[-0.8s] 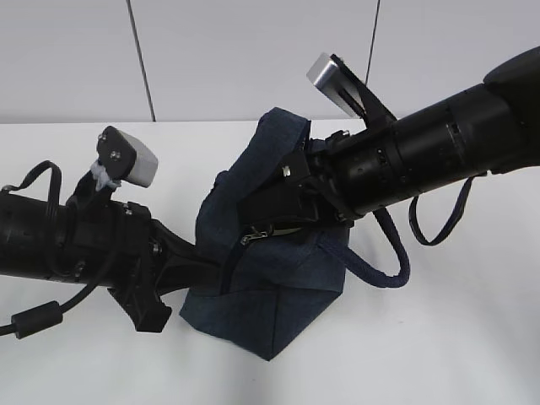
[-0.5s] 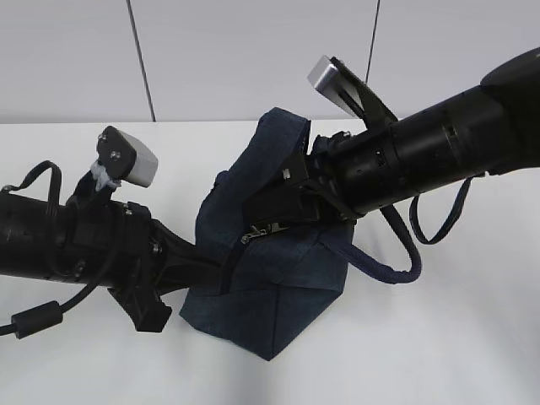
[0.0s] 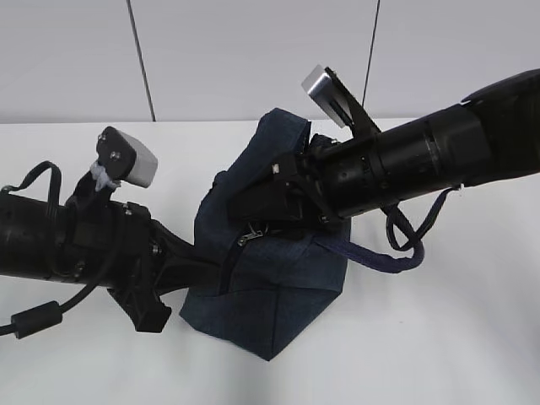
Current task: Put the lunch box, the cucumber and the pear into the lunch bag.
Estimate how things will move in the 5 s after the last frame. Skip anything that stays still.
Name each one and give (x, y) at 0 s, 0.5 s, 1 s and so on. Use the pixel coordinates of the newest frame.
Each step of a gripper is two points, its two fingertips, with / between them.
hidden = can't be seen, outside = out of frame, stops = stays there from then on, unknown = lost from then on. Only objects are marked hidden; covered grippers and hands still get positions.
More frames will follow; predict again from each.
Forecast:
robot's right gripper: (229, 210)/(255, 218) (234, 222)/(249, 226) (238, 222)/(248, 224) (242, 234)/(251, 234) (246, 208)/(246, 208) (243, 181)/(243, 181) (270, 167)/(270, 167) (261, 156)/(261, 156) (288, 117)/(288, 117) (329, 77)/(329, 77) (335, 152)/(335, 152)

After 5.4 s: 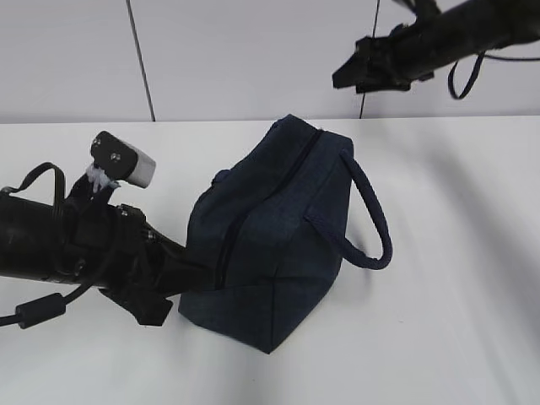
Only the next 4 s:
robot's left gripper: (201, 266)/(210, 277) (131, 231)/(153, 247) (38, 249)/(62, 266) outside outside stops
robot's right gripper: (337, 81)/(355, 86) (429, 57)/(456, 57) outside outside stops

